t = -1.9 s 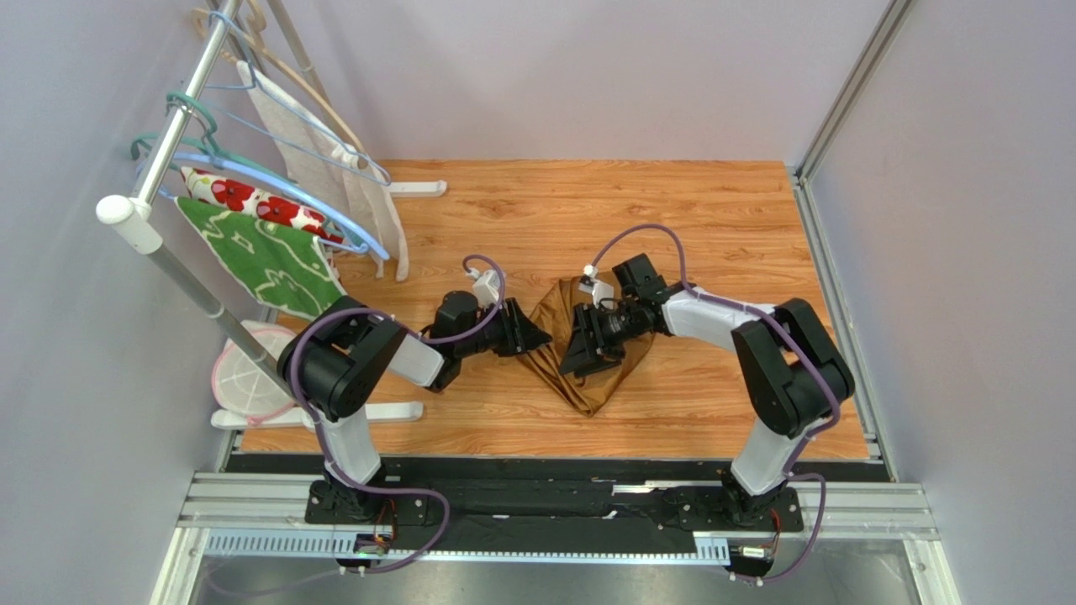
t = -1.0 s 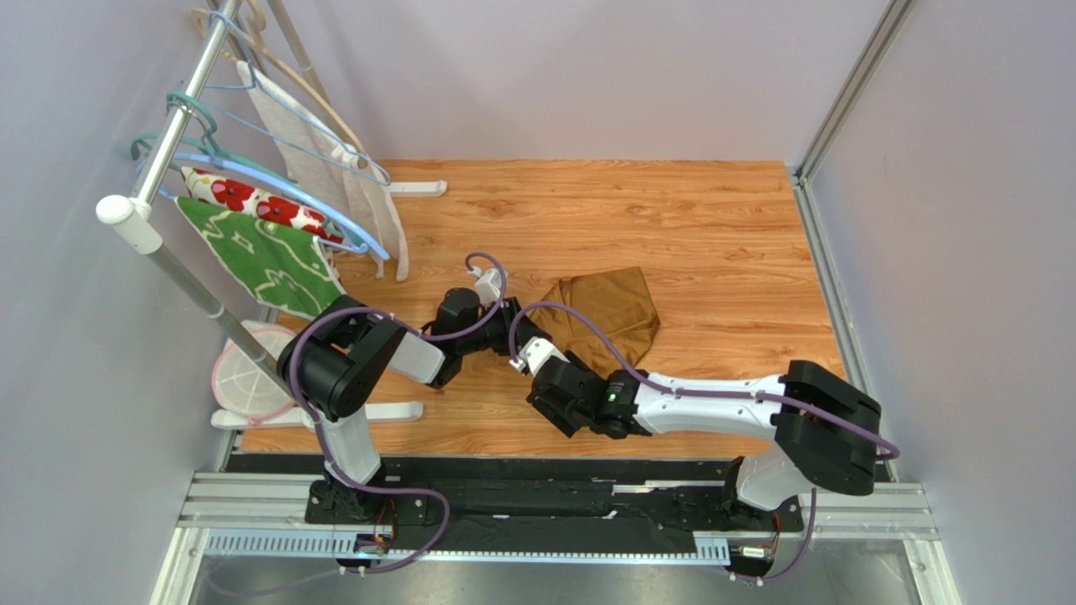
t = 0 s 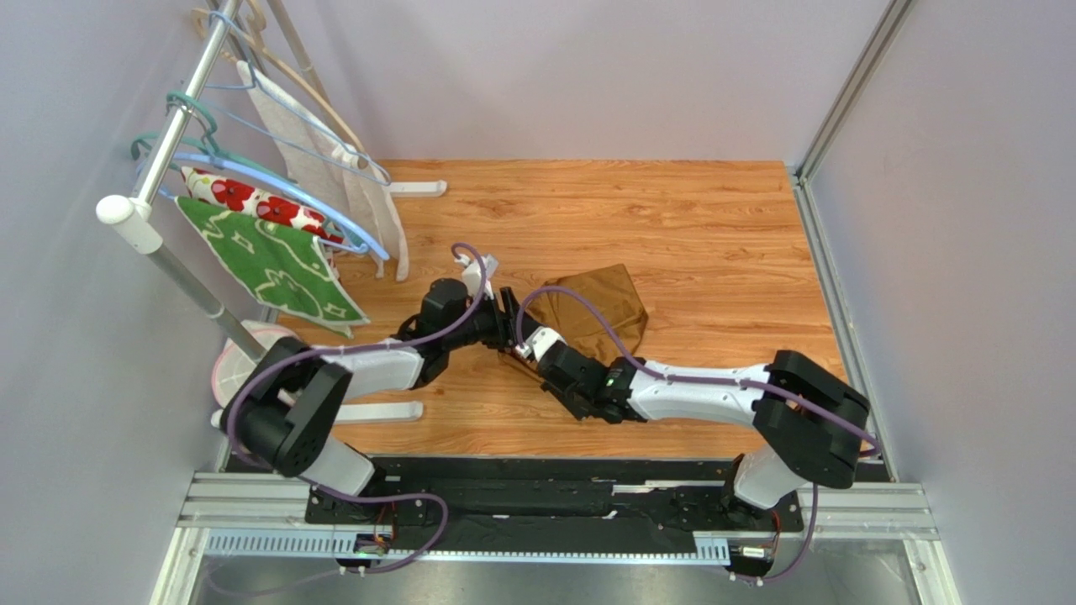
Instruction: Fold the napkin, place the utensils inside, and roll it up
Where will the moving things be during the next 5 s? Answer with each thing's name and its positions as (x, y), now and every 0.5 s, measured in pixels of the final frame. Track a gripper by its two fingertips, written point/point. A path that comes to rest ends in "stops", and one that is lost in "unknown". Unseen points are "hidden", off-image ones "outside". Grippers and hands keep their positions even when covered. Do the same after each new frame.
brown cloth napkin: (585, 328) (570, 334) (567, 336) (568, 336) (568, 336) (568, 336) (571, 336) (573, 336) (576, 336) (573, 337) (563, 346)
robot's left gripper: (530, 329)/(546, 329) (496, 343)/(517, 347) (493, 352)/(511, 357) (521, 363)/(536, 366) (533, 354)/(546, 356) (537, 352)/(549, 354) (539, 351)/(551, 353) (541, 351)/(553, 353) (538, 354)/(551, 355) (532, 357)/(545, 359) (529, 354)/(546, 355)
robot's right gripper: (574, 397)/(574, 397) (564, 399)/(564, 398) (565, 390)/(565, 390) (567, 388)/(567, 388) (567, 388)/(567, 388) (568, 375)/(589, 373) (570, 380)/(585, 372) (584, 377)/(586, 376) (560, 385)/(584, 364) (552, 401)/(572, 376) (550, 392)/(553, 388)

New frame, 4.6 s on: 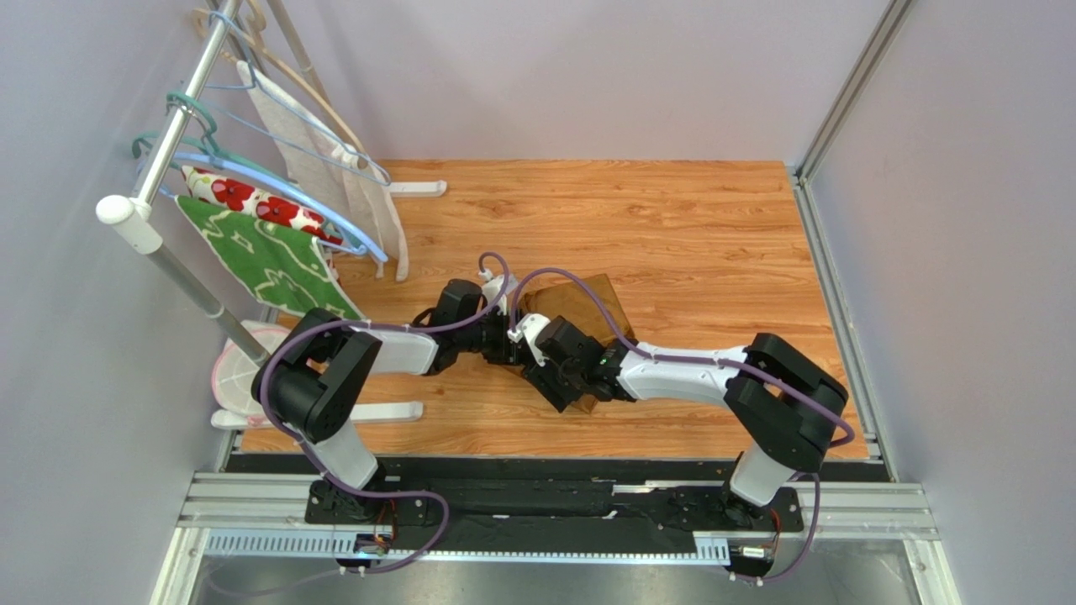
brown cloth napkin: (572, 338) (560, 349) (555, 353) (553, 355) (553, 355) (557, 353) (562, 353) (563, 353) (561, 355) (560, 362) (562, 366)
robot's left gripper: (532, 358)/(545, 359) (522, 347)/(543, 348) (484, 320)/(511, 321) (474, 352)/(498, 351) (483, 349)/(490, 348) (493, 348)/(493, 348) (495, 348)/(495, 348) (495, 348)/(495, 348) (492, 347)/(502, 347) (467, 337)/(493, 337) (475, 339)/(494, 339)
robot's right gripper: (550, 396)/(567, 376) (545, 395)/(548, 392) (537, 402)/(539, 399) (537, 402)/(539, 399) (537, 401)/(539, 399) (544, 405)/(563, 386) (522, 402)/(538, 378) (527, 403)/(541, 383) (530, 392)/(532, 390) stops

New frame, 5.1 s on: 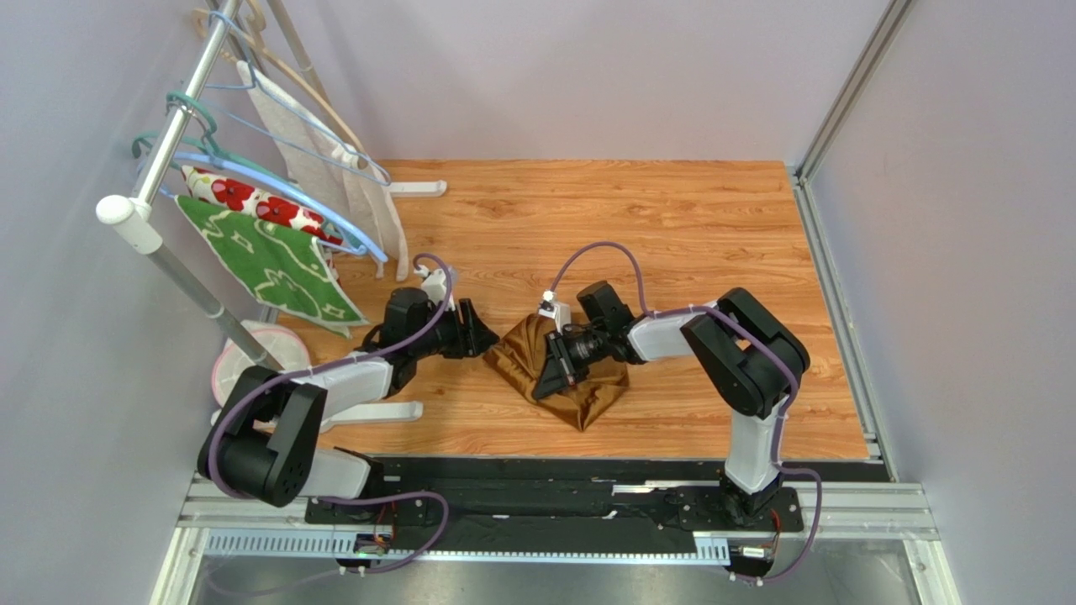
robot's left gripper: (481, 337)/(498, 337) (497, 340)/(504, 340) (479, 327)/(498, 329) (489, 354)/(504, 353) (493, 349)/(509, 348) (498, 344)/(512, 344) (505, 348)/(505, 348) (506, 350)/(506, 350) (506, 350)/(506, 350) (502, 349)/(512, 349) (472, 343)/(500, 343)
robot's right gripper: (535, 395)/(536, 395) (536, 394)/(537, 394) (536, 394)/(537, 394) (536, 394)/(536, 394) (536, 393)/(537, 393) (536, 393)/(537, 393) (536, 392)/(543, 391) (541, 386)/(561, 373) (532, 404)/(552, 381) (541, 399)/(542, 398) (538, 396)/(539, 396)

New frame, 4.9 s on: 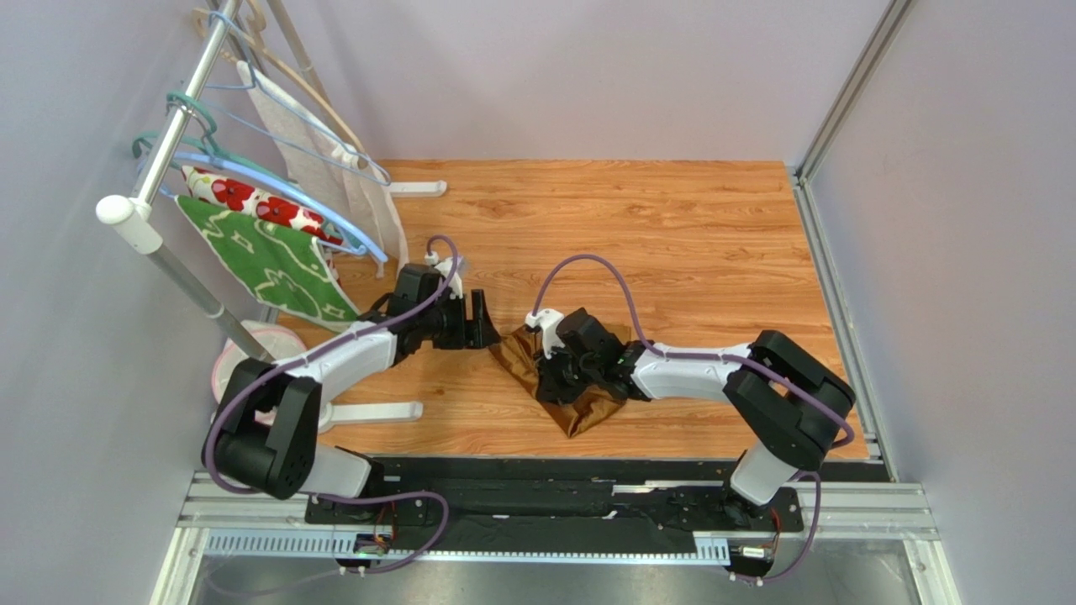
robot's left gripper: (471, 340)/(500, 340) (482, 342)/(508, 340) (497, 341)/(512, 339) (512, 341)/(512, 341) (504, 342)/(504, 342) (501, 347)/(501, 347) (501, 348)/(501, 348) (474, 334)/(506, 332) (477, 340)/(499, 340) (496, 340)/(504, 340) (515, 333)/(515, 333)
robot's right gripper: (539, 397)/(540, 396) (539, 395)/(540, 394) (540, 394)/(541, 393) (540, 393)/(541, 393) (542, 387)/(557, 376) (528, 405)/(542, 385) (536, 403)/(545, 392) (536, 398)/(540, 394) (541, 391)/(543, 389) (543, 390)/(546, 388) (544, 386)/(553, 382)

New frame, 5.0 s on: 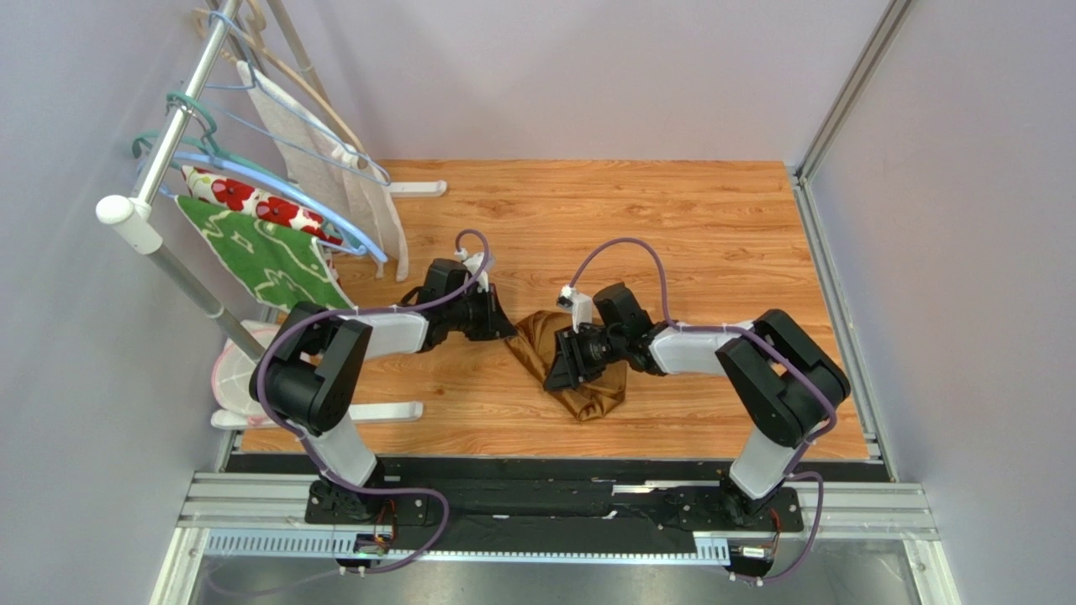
robot's left gripper: (516, 333)/(516, 333) (520, 333)/(520, 333) (520, 334)/(520, 334) (504, 335)/(524, 336) (467, 336)/(495, 337) (478, 337)/(499, 337) (501, 340)/(504, 340) stops
robot's right gripper: (545, 385)/(555, 380) (535, 377)/(552, 362) (544, 393)/(559, 376) (552, 380)/(558, 374) (545, 378)/(546, 377) (546, 380)/(547, 379) (546, 382)/(547, 381) (545, 371)/(558, 367) (556, 355)/(573, 352) (547, 341)/(564, 339) (558, 348)/(578, 335)

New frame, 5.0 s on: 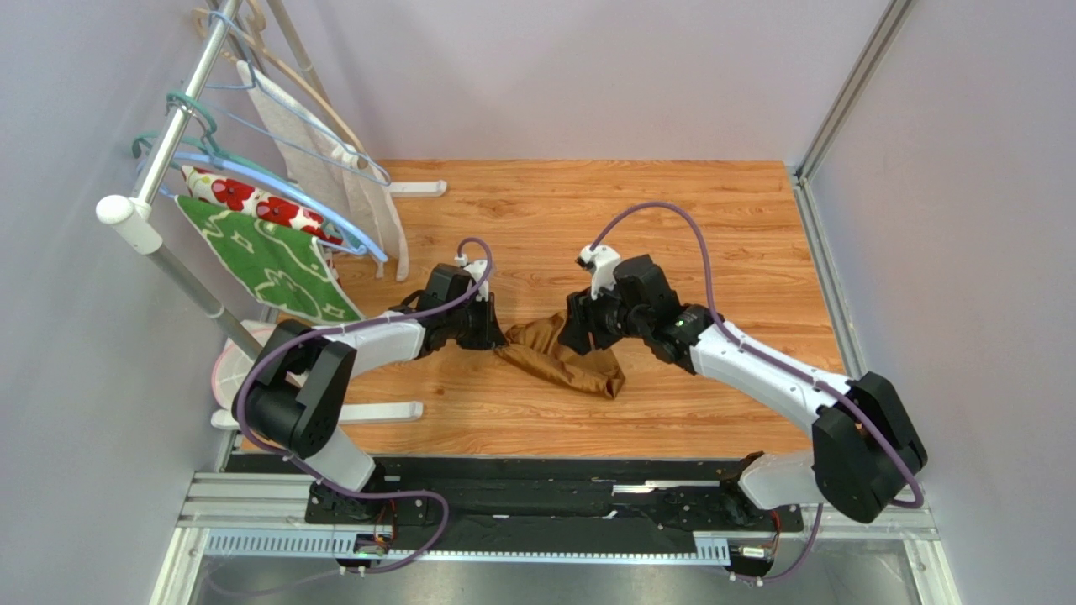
robot's left gripper: (504, 342)/(504, 342) (504, 343)/(504, 343) (505, 343)/(505, 343) (495, 340)/(508, 341) (475, 328)/(498, 329) (481, 319)/(499, 319) (500, 319)/(508, 319) (513, 319)/(513, 319) (513, 323)/(513, 323) stops
robot's right gripper: (559, 340)/(579, 329) (564, 404)/(584, 385) (572, 398)/(594, 379) (574, 390)/(581, 384) (563, 387)/(569, 383) (563, 386)/(566, 385) (563, 387)/(566, 387) (566, 385)/(580, 383) (546, 376)/(565, 360) (549, 386)/(563, 370) (565, 379)/(578, 366)

